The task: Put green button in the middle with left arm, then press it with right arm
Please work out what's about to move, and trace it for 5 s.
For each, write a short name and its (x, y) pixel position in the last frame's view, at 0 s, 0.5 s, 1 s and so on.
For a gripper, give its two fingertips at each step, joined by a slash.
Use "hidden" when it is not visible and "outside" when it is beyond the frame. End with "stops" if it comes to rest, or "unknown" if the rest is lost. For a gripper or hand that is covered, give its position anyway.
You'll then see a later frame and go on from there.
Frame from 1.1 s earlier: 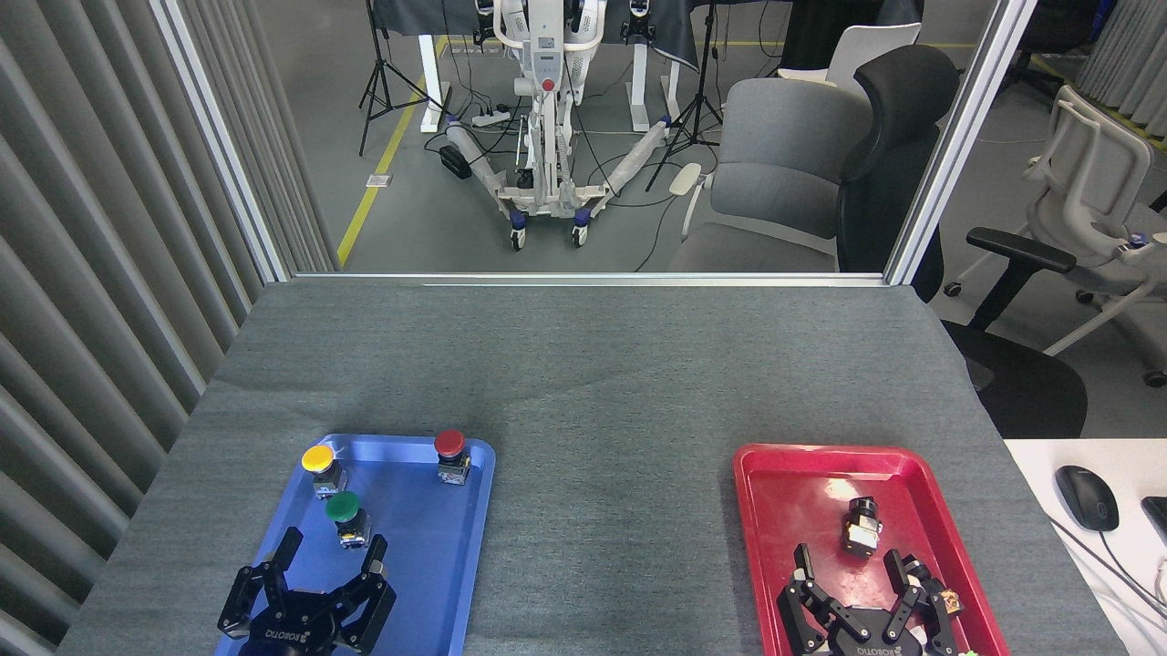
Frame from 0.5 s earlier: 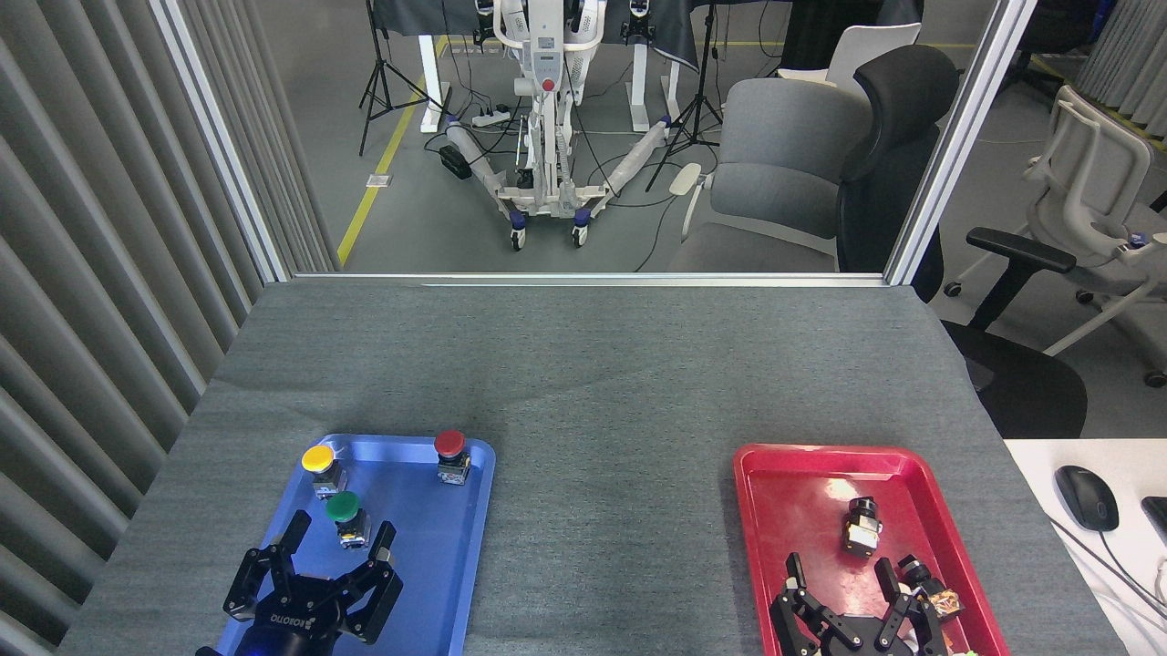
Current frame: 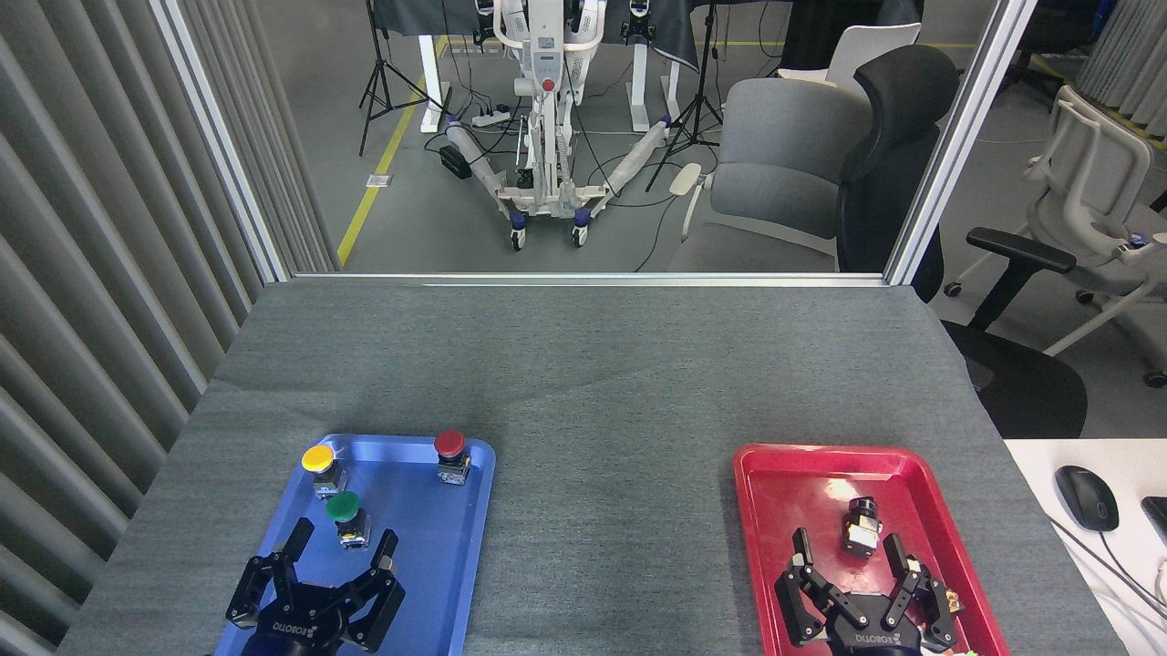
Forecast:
green push button: (348, 519) (348, 519) (348, 519) (348, 519) (348, 519) (348, 519) (348, 519) (404, 513) (573, 504) (615, 533) (617, 542)
robot's left gripper: (307, 514)/(385, 524) (307, 528)/(383, 536) (308, 532)/(384, 539) (322, 552)/(396, 557) (324, 540)/(397, 544) (318, 537)/(387, 537) (342, 517)/(357, 517) (380, 497)/(380, 497) (627, 511)/(627, 511) (602, 518)/(631, 533) (586, 502)/(648, 536)
robot's right gripper: (885, 534)/(800, 530) (885, 536)/(804, 533) (888, 542)/(806, 542) (887, 545)/(804, 545) (879, 542)/(796, 543) (876, 547)/(793, 548) (868, 535)/(786, 538) (863, 533)/(781, 536) (855, 532)/(774, 535) (844, 524)/(763, 527) (801, 498)/(762, 500)

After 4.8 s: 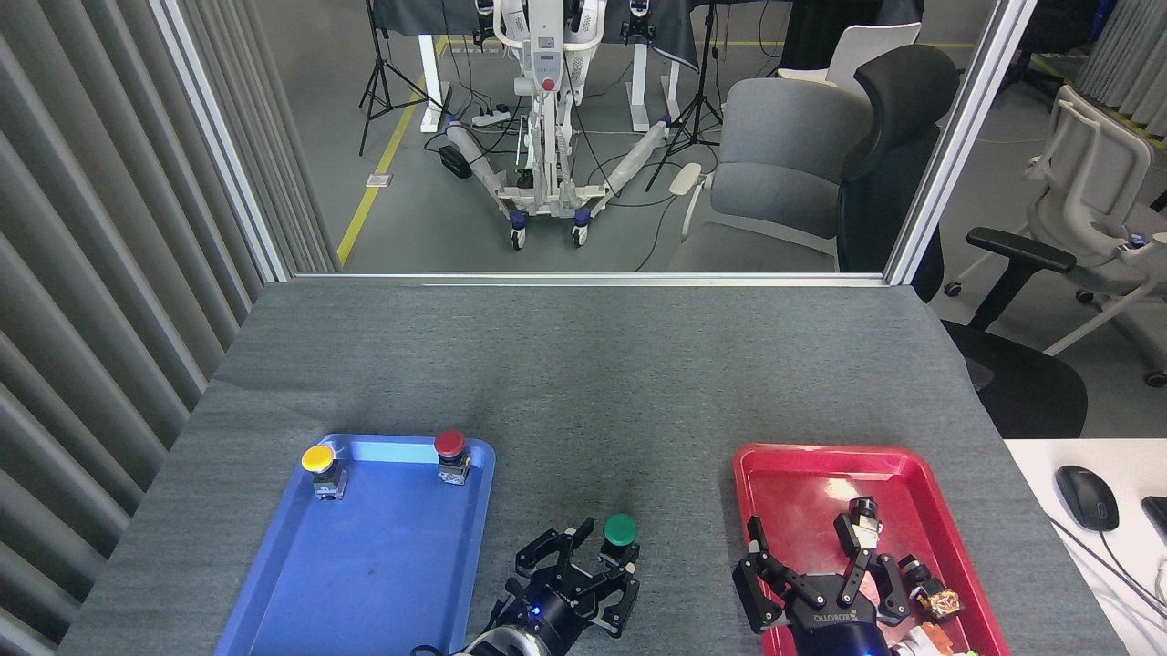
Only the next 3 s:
robot's left gripper: (582, 514)/(643, 547) (482, 487)/(556, 510) (315, 538)/(395, 542) (298, 544)/(376, 543) (296, 546)/(373, 544) (291, 547)/(368, 545) (286, 549)/(364, 546)
robot's right gripper: (833, 512)/(757, 515) (727, 485)/(727, 485) (637, 481)/(637, 481) (613, 516)/(613, 516) (607, 529)/(607, 529) (639, 472)/(576, 500) (791, 510)/(711, 516)

